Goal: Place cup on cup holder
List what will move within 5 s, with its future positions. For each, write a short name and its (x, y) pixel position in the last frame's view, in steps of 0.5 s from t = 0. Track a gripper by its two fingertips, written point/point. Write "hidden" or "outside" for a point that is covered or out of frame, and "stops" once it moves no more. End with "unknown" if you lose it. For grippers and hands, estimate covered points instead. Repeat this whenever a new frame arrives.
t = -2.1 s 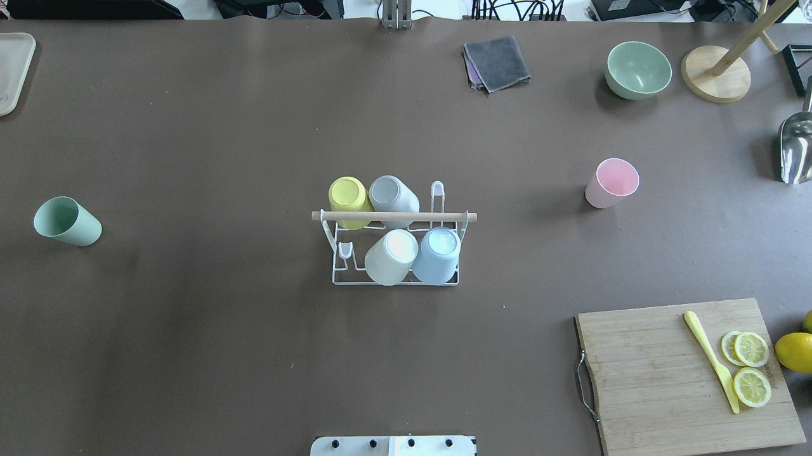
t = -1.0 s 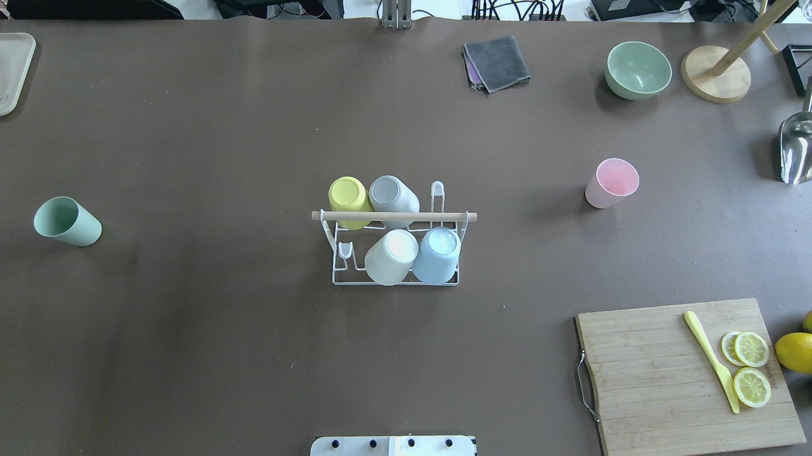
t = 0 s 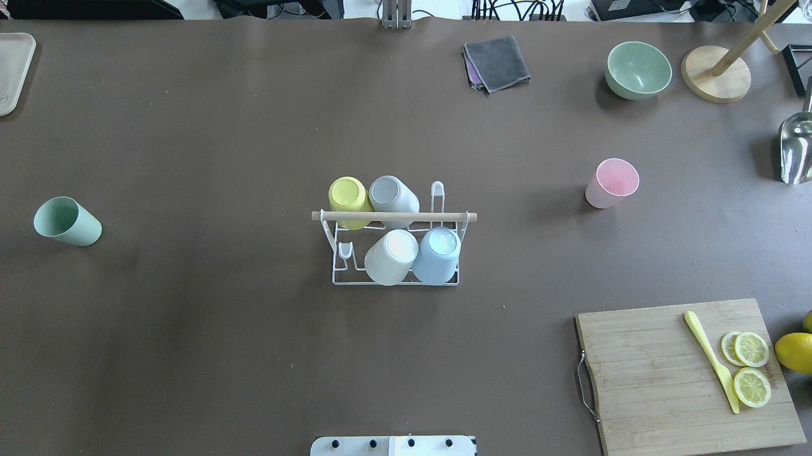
robot's right gripper: outside outside outside outside (745, 171)/(792, 154) (682, 165)/(726, 145) (630, 144)/(670, 122) (592, 146)/(628, 117) (577, 170)/(605, 136) (586, 188)/(603, 151) (588, 193)/(596, 155)

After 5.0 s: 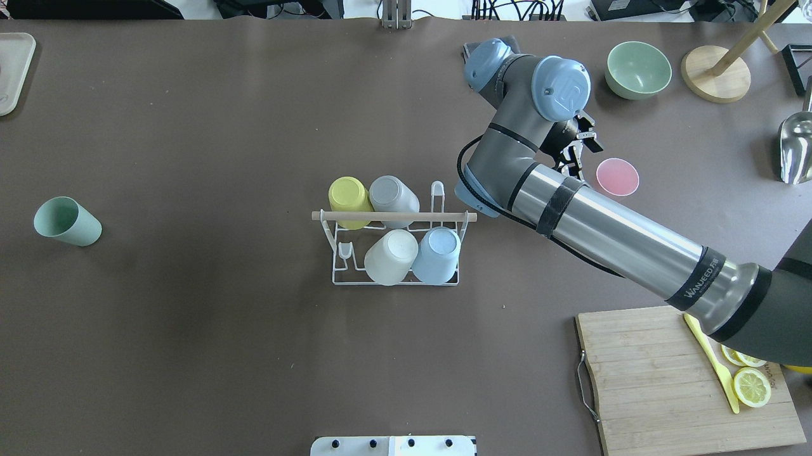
robot's left gripper: outside outside/(31, 143) (25, 165)/(73, 166) (45, 180)/(93, 182) (57, 192)/(103, 194) (65, 207)/(111, 210) (56, 215)/(101, 219) (55, 220)/(99, 225) (60, 225)/(104, 230) (59, 228)/(104, 233) (64, 235)/(101, 240)
robot's right gripper: (588, 193)/(596, 155) (588, 203)/(592, 167) (591, 208)/(595, 170) (600, 201)/(604, 162) (605, 198)/(609, 159) (600, 201)/(605, 162) (601, 207)/(605, 168) (605, 209)/(609, 170) (615, 214)/(618, 175) stops

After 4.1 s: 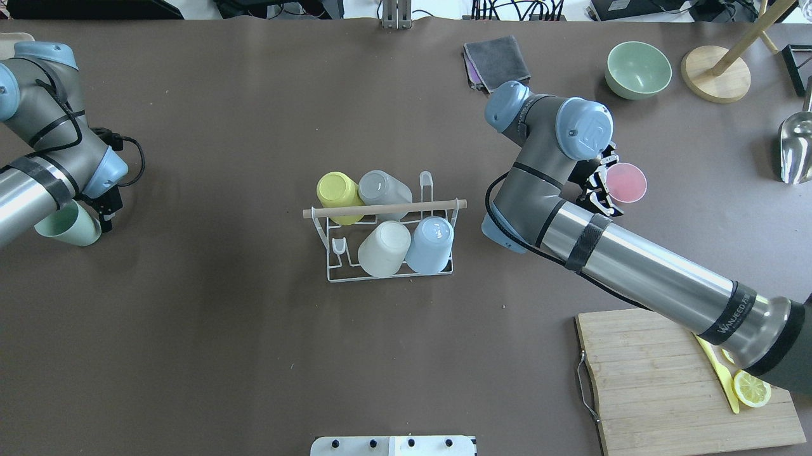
mint green cup: (69, 222) (63, 219) (57, 217) (46, 209) (23, 171) (12, 130) (33, 109) (60, 92) (86, 75) (169, 78) (236, 85)
robot's left gripper: (60, 226)/(104, 231) (60, 230)/(104, 236) (65, 236)/(98, 241) (42, 219)/(76, 227) (24, 180)/(61, 189) outside/(34, 150) outside/(29, 126) (31, 74)/(70, 104) (97, 54)/(131, 85) (184, 56)/(211, 88) (250, 59)/(274, 92)
robot's right gripper: (616, 214)/(619, 175) (615, 213)/(619, 174) (610, 211)/(613, 172) (604, 207)/(607, 167) (601, 203)/(604, 164) (603, 203)/(606, 165) (605, 205)/(608, 166) (607, 206)/(609, 167) (609, 207)/(612, 169) (613, 211)/(616, 172) (614, 212)/(617, 173)

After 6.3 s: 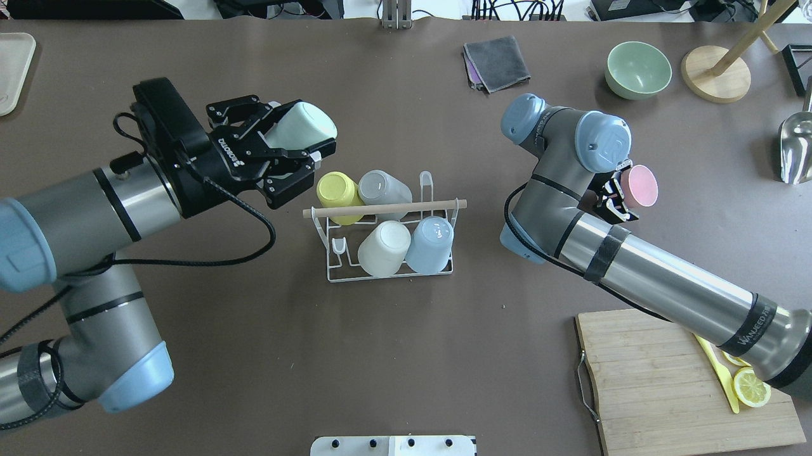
mint green cup: (301, 132) (316, 202) (318, 224) (332, 225) (339, 226) (346, 226) (351, 225) stops
pink cup: (632, 187) (633, 189) (636, 193) (642, 185) (653, 162) (663, 136) (663, 116) (634, 113) (603, 117) (574, 108) (551, 82)
robot's left gripper: (306, 108)/(333, 142) (318, 172)/(351, 206) (320, 193)/(352, 225) (331, 196)/(362, 228) (342, 201)/(372, 233) (351, 202)/(380, 233) (352, 198)/(382, 229) stops
robot's right gripper: (631, 219)/(633, 179) (635, 220)/(636, 181) (637, 218)/(638, 184) (642, 209)/(644, 179) (654, 186)/(659, 155) (658, 163)/(669, 132) (657, 144)/(672, 114) (636, 145)/(649, 116) (600, 147)/(608, 116) (570, 136)/(579, 105) (538, 111)/(554, 81)

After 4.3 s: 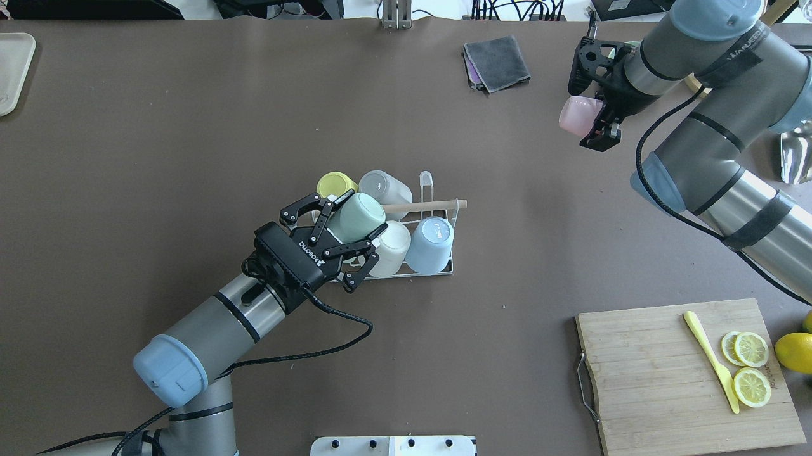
mint green cup: (355, 220) (352, 222) (350, 223) (347, 237) (344, 251) stops
pink cup: (584, 117) (561, 95) (538, 63) (507, 75) (476, 87) (450, 121) (431, 144) (430, 152) (426, 154) (421, 156) (423, 167)
robot's left gripper: (355, 193)/(384, 223) (353, 195)/(382, 224) (352, 196)/(380, 226) (348, 200)/(377, 230) (337, 201)/(375, 240) (327, 197)/(367, 238) (318, 157)/(363, 199) (263, 85)/(315, 125) (203, 70)/(254, 108) (170, 61)/(215, 102) (99, 60)/(144, 98)
robot's right gripper: (582, 144)/(588, 113) (553, 124)/(565, 93) (519, 94)/(538, 64) (474, 105)/(492, 71) (443, 109)/(463, 72) (422, 144)/(440, 108) (405, 165)/(421, 131) (404, 172)/(419, 140) (398, 172)/(413, 140) (397, 175)/(411, 142) (399, 181)/(418, 138)

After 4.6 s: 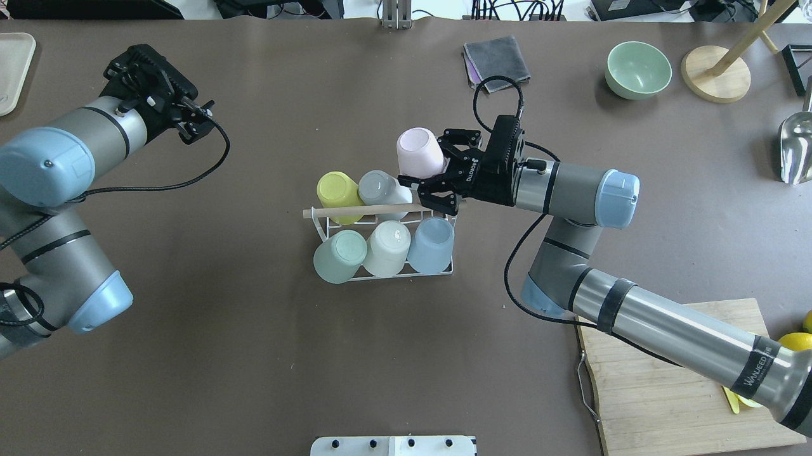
pink cup: (420, 156) (423, 169) (426, 181) (428, 189) stops
robot's left gripper: (162, 60)/(207, 101) (89, 63)/(134, 100) (40, 77)/(89, 109) outside/(42, 105) outside outside outside outside outside outside outside
robot's right gripper: (397, 175)/(411, 143) (399, 181)/(418, 138) (403, 179)/(421, 135) (420, 138)/(436, 95) (439, 91)/(457, 49) (491, 98)/(511, 59) (588, 140)/(612, 107) (673, 187)/(702, 158) (737, 190)/(771, 168) outside outside

